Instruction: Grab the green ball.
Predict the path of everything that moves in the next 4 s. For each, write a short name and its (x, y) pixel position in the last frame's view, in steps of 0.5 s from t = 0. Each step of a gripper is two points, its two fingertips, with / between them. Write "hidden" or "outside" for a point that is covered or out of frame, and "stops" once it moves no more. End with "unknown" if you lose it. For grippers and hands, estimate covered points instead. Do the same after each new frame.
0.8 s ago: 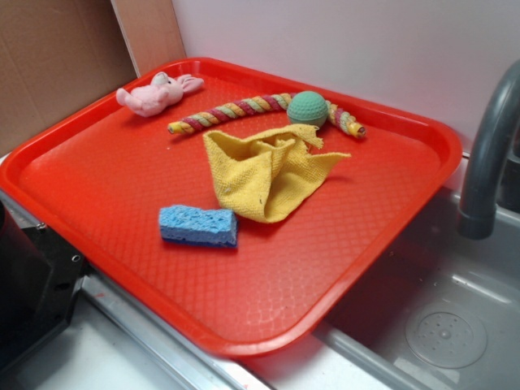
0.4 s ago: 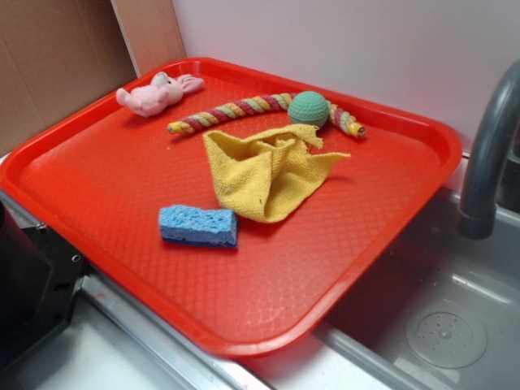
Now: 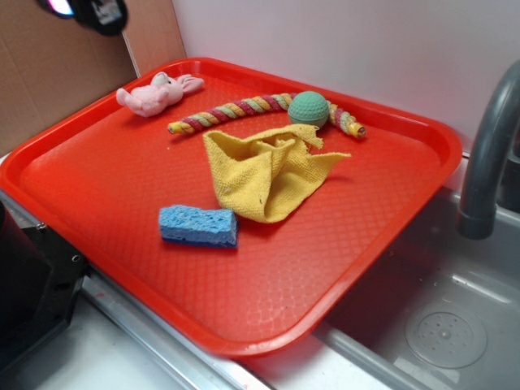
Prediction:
green ball: (308, 111) (308, 111) (308, 111) (308, 111) (306, 113) (304, 116) (229, 62) (119, 20) (66, 21)
robot's right gripper: (80, 16)/(117, 28) (105, 21)/(135, 36) (181, 49)/(212, 70) (242, 80)/(276, 102) (283, 105)/(314, 128) (301, 120)/(322, 134) (243, 77)/(261, 88) (120, 28)/(142, 34) (54, 42)/(86, 44)

